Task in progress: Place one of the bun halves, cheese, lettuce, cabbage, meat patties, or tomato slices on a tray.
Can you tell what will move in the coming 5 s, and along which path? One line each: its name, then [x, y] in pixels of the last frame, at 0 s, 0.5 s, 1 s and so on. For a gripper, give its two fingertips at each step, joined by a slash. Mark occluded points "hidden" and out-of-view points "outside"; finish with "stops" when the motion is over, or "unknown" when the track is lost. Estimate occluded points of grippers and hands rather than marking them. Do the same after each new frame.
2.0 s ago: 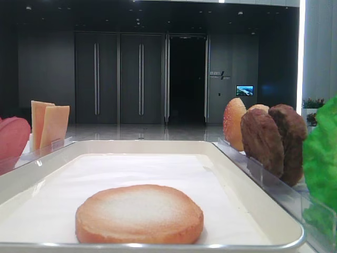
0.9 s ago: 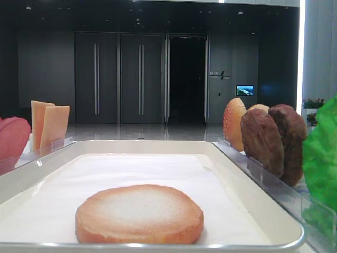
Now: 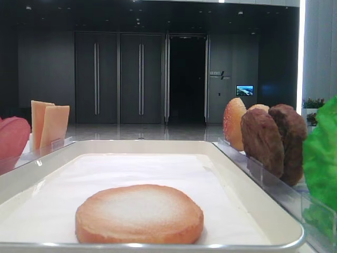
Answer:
green lettuce leaf: [333, 161] [333, 161] [333, 161] [333, 161] [333, 161] [333, 161] [333, 161] [331, 152] [320, 109] [186, 10] [121, 65]
black robot gripper: outside outside outside outside outside outside outside outside [334, 29]/[336, 34] outside [128, 30]/[143, 39]

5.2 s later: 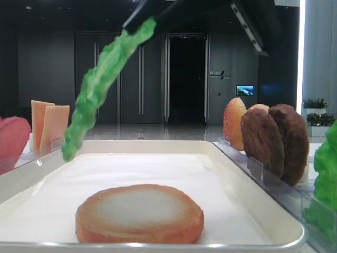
green lettuce leaf: [102, 84] [105, 172] [119, 175] [129, 188] [134, 200] [135, 205] stops
black robot gripper: [128, 30]/[143, 39] [130, 115]/[146, 122] [149, 124]/[164, 133] [152, 126]/[186, 149] [182, 95]/[235, 131] [262, 42]/[308, 68] outside outside outside outside outside

